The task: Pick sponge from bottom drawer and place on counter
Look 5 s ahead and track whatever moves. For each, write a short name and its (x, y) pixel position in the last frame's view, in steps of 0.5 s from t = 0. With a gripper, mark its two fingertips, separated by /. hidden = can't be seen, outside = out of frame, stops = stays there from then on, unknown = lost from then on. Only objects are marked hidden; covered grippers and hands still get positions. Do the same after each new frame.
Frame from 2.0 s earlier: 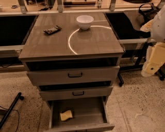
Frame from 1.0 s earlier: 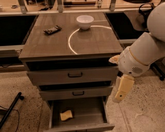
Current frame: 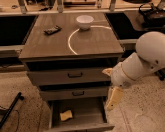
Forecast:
robot gripper: (103, 71)/(108, 110) (94, 81)/(96, 118) (91, 85)/(92, 121) (87, 92)/(89, 126) (82, 101)/(85, 131) (81, 105)/(84, 131) (81, 106)/(83, 131) (80, 106)/(81, 131) (80, 106)/(79, 130) (79, 105)/(77, 128) (77, 104)/(75, 126)

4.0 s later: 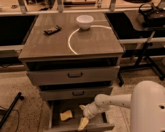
robot gripper: (80, 106)/(79, 130) (79, 105)/(77, 128) (77, 104)/(75, 126) (76, 102)/(73, 124) (76, 102)/(72, 123) (73, 102)/(71, 123) (70, 102)/(70, 123) (68, 102)/(69, 123) (67, 102)/(68, 123) (66, 104)/(67, 124) (66, 105)/(66, 123)

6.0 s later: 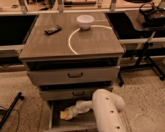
yellow sponge: (66, 115) (69, 114) (72, 114) (72, 114) (73, 114) (73, 113) (74, 112) (72, 111) (70, 110) (68, 105) (66, 101)
robot gripper: (65, 110)/(65, 119) (68, 109)/(69, 119) (70, 109)/(72, 119) (71, 109)/(72, 119) (71, 108)/(73, 119) (72, 107)/(75, 119) (72, 106)/(76, 117) (70, 104)/(74, 116) (68, 103)/(72, 115) (66, 98)/(70, 111) (63, 94)/(69, 107)

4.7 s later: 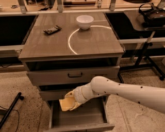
yellow sponge: (68, 104) (67, 100) (68, 96) (76, 86) (81, 77) (83, 69) (80, 56) (75, 45) (71, 38) (69, 34) (70, 36)
robot gripper: (65, 97)/(70, 110) (64, 93)/(69, 106) (65, 89)/(70, 103) (73, 78)/(77, 94) (79, 69)/(81, 85) (80, 61)/(82, 77) (78, 48)/(79, 65) (73, 37)/(73, 53) (71, 32)/(70, 46) (70, 26)/(68, 41) (73, 22)/(69, 41)

